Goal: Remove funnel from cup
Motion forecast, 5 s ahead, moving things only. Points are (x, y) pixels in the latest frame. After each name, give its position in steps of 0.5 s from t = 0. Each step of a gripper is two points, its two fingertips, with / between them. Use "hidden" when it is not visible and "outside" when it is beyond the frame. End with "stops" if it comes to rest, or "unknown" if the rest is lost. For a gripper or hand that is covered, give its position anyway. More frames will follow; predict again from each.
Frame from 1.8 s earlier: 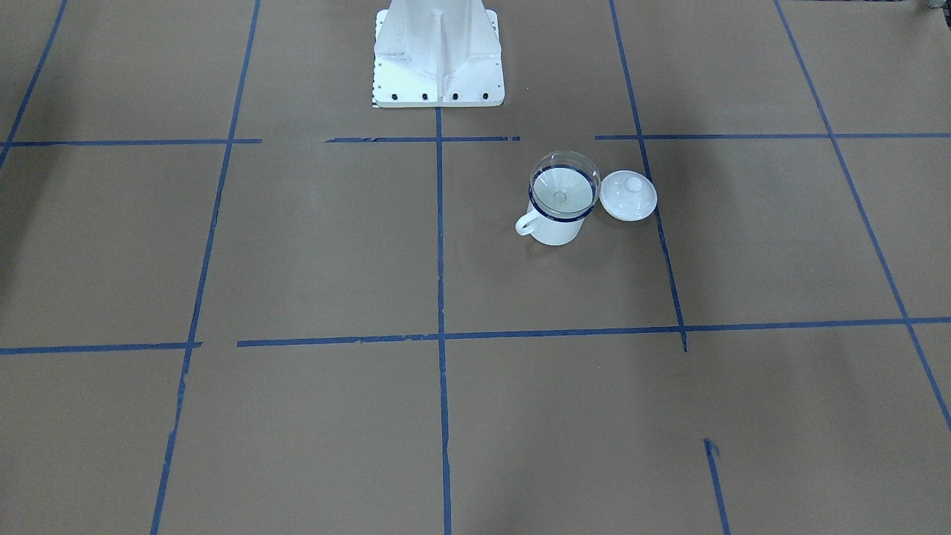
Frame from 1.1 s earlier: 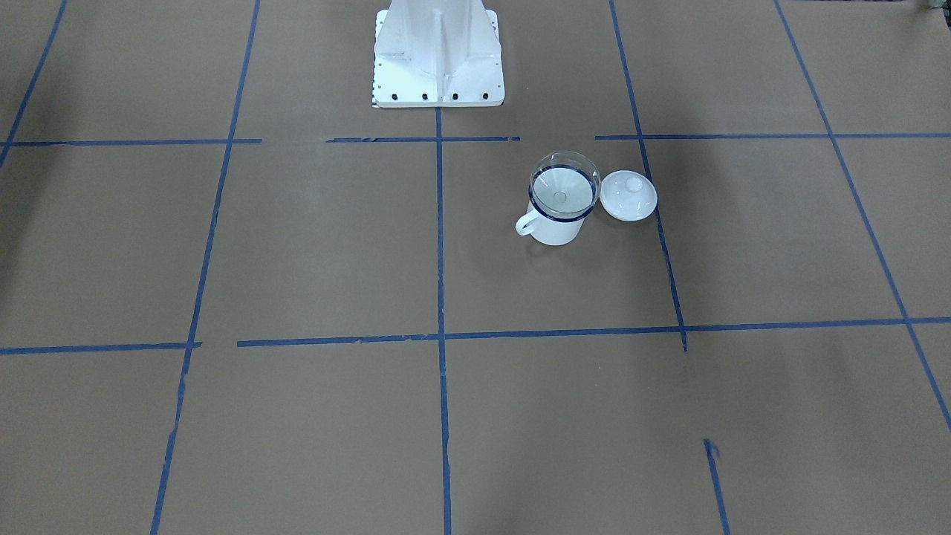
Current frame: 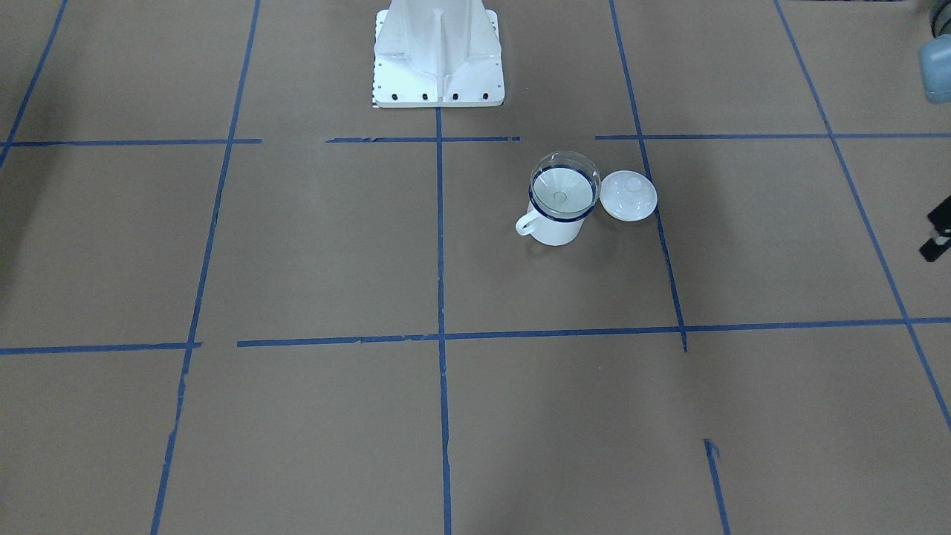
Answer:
clear funnel: (563, 184) (563, 184) (563, 184) (563, 184) (563, 184) (564, 184) (582, 177) (601, 182) (623, 294) (642, 389) (645, 404)
robot's left gripper: outside/(927, 258) (758, 225)/(703, 222) (604, 180)/(550, 187) (568, 193)/(519, 204) (553, 194)/(512, 202) (533, 198)/(528, 198) (534, 178)/(532, 178) (564, 186)/(562, 187) (600, 294)/(599, 295) (648, 407)/(648, 408) (659, 430)/(659, 431)

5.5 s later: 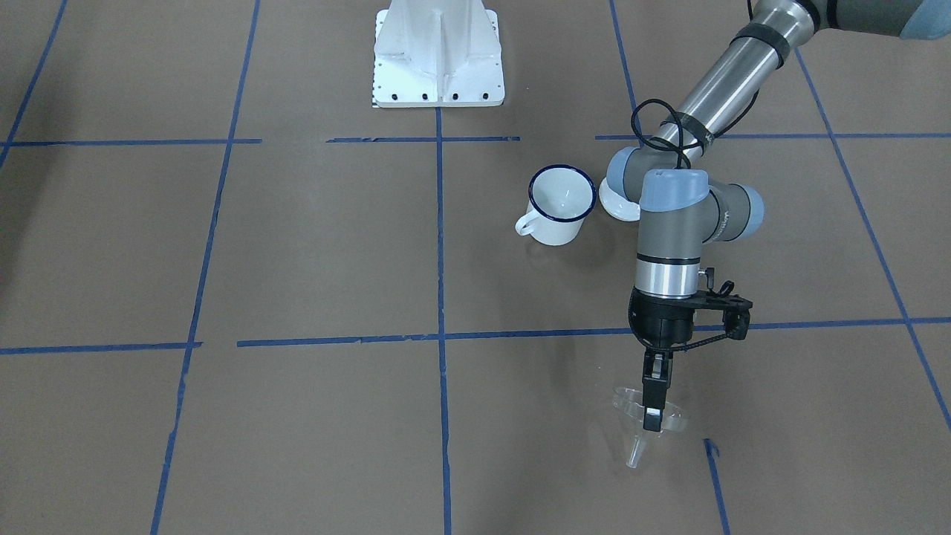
robot's left gripper: (654, 424)/(653, 432) (657, 396)/(640, 418) (709, 293)/(666, 307) (799, 173)/(742, 178) (746, 143)/(692, 144) (693, 172)/(644, 175) (667, 180)/(620, 184) (660, 185)/(616, 188) (649, 191)/(609, 193) stops

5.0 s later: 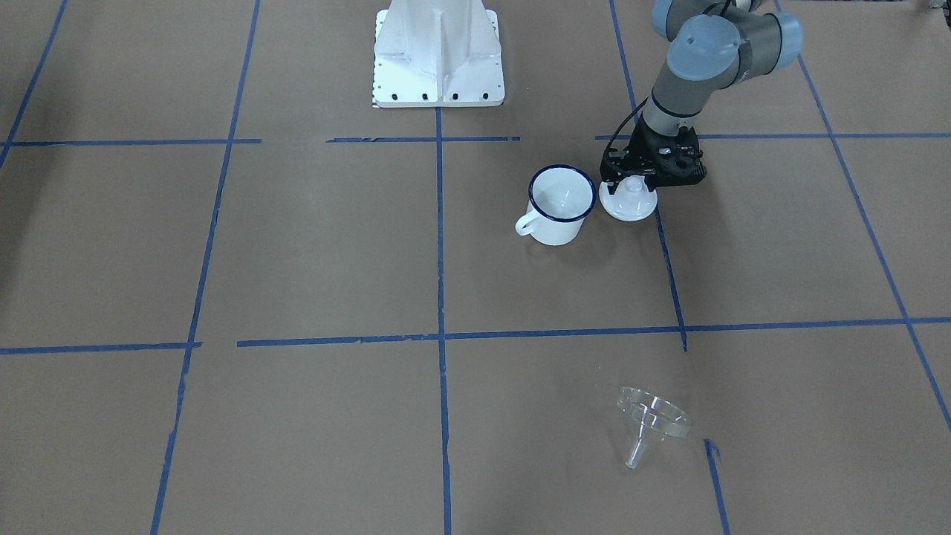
white round lid: (629, 195) (629, 187) (629, 179) (624, 165) (611, 160) (593, 177) (575, 193) (569, 197) stops
robot's left gripper: (648, 191)/(611, 193) (641, 191)/(618, 193) (638, 184)/(620, 185) (649, 144)/(630, 145) (607, 162)/(587, 164) (582, 183)/(562, 185) (580, 190)/(561, 192) (582, 187)/(562, 189) stops

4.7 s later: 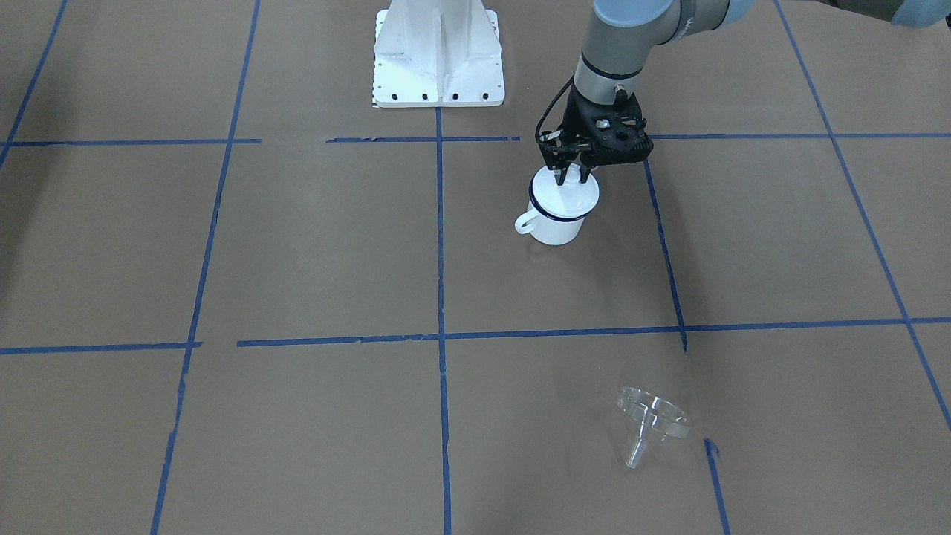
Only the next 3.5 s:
robot's left gripper: (580, 182)/(560, 184) (583, 182)/(561, 184) (598, 173)/(549, 177) (668, 174)/(610, 168) (927, 198)/(857, 185) outside outside outside

